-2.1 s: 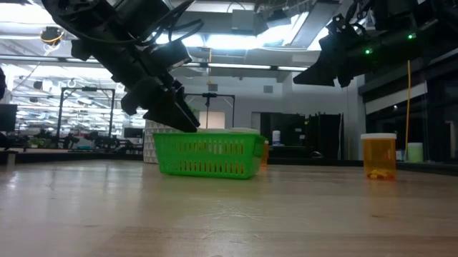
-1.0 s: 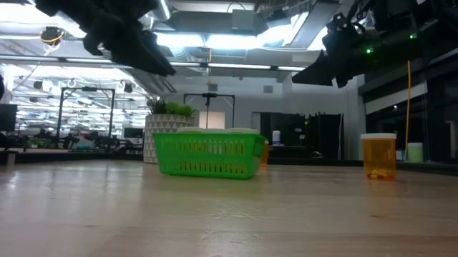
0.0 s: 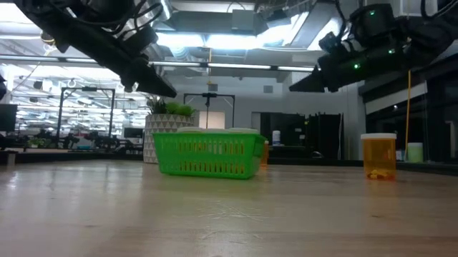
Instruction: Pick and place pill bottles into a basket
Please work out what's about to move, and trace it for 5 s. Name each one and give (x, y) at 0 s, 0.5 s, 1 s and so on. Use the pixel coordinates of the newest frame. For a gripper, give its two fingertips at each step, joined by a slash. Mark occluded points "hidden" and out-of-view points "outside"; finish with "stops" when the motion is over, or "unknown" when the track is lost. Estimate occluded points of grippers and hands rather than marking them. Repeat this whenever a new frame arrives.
robot's right gripper: (289, 89)/(289, 89) (286, 87)/(288, 89) (285, 102)/(288, 106) (274, 139)/(279, 141) (264, 147)/(270, 146) (262, 147)/(265, 146) (259, 144)/(262, 143) stops

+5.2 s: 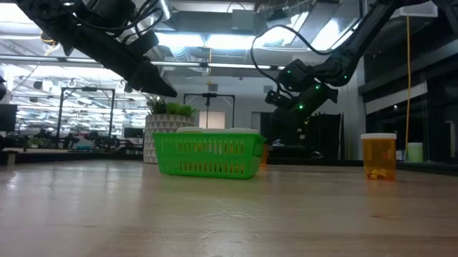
orange pill bottle with white cap: (260, 153) (257, 150) (249, 125) (248, 94) (245, 76) (236, 53) (233, 44) (233, 44) (233, 44) (224, 56) (208, 75)
robot's left gripper: (172, 91)/(175, 94) (172, 91)/(175, 94) (172, 91)/(175, 94) (170, 94)/(173, 97) (170, 94)/(173, 97) (170, 94)/(174, 97) (178, 89)/(176, 87) (180, 61)/(170, 52) (186, 31)/(175, 19) (181, 36)/(169, 24) (173, 32)/(161, 19)
robot's right gripper: (259, 143)/(261, 143) (256, 143)/(258, 142) (251, 115)/(252, 115) (254, 80)/(251, 85) (254, 59)/(249, 66) (247, 35)/(242, 45) (244, 27)/(240, 38) (243, 26)/(240, 39) (243, 26)/(240, 38) (241, 22)/(236, 35) (212, 47)/(211, 58)

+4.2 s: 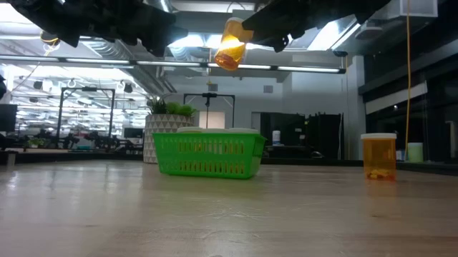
orange pill bottle with white cap: (233, 44) (218, 64) (202, 83) (189, 100) (187, 109) (185, 119) (184, 125) (183, 132) (182, 133) (181, 139) (181, 145)
robot's left gripper: (186, 33)/(175, 21) (177, 32)/(164, 20) (172, 38)/(158, 25) (165, 53)/(152, 41) (162, 60)/(148, 49) (160, 63)/(146, 52) (160, 63)/(146, 52) (160, 63)/(146, 52) stops
robot's right gripper: (243, 26)/(240, 38) (232, 31)/(228, 43) (204, 60)/(203, 70) (196, 82)/(197, 88) (193, 97)/(194, 102) (191, 96)/(193, 101) (188, 109)/(190, 112) (186, 116)/(188, 118) (186, 117)/(188, 118) (183, 124)/(185, 124) (183, 125)/(184, 124)

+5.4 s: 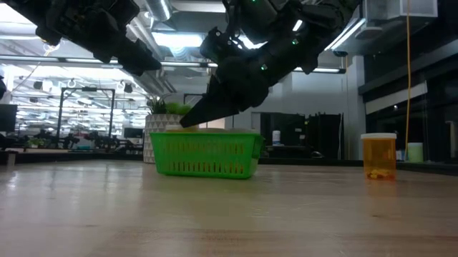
robot's right gripper: (182, 124)/(184, 124) (181, 123)/(183, 122) (197, 62)/(193, 70) (249, 48)/(246, 61) (316, 71)/(312, 85) (386, 84)/(381, 93) (413, 128)/(405, 130) (399, 154)/(393, 156) (378, 143)/(373, 145) stops

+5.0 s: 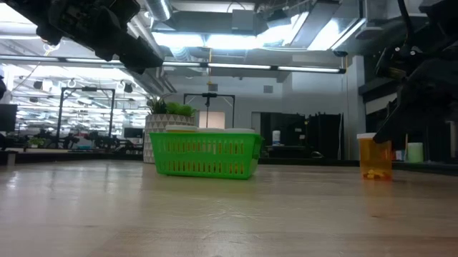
orange pill bottle with white cap: (375, 156) (365, 144) (342, 104) (313, 58) (267, 60) (228, 75) (220, 93) (219, 104) (219, 115) (218, 125) (214, 127)
robot's right gripper: (376, 143)/(373, 145) (371, 136)/(367, 140) (349, 89)/(341, 98) (323, 31)/(317, 47) (269, 39)/(269, 52) (226, 57)/(230, 70) (218, 76)/(224, 87) (218, 85)/(224, 95) (215, 103)/(222, 110) stops

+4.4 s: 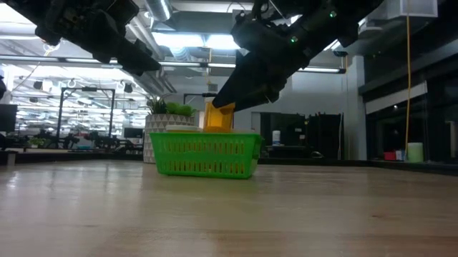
orange pill bottle with white cap: (218, 124) (215, 127) (211, 129) (208, 131) (209, 134) (210, 136) (211, 139) (211, 139) (212, 139) (211, 141) (210, 147)
robot's right gripper: (215, 106)/(222, 112) (213, 105)/(220, 111) (212, 103)/(218, 109) (205, 118)/(211, 123) (205, 120)/(211, 124) (205, 119)/(211, 124) (211, 127)/(216, 130) (209, 124)/(213, 127) (209, 125)/(214, 128) (208, 124)/(213, 127) (206, 131)/(211, 133)

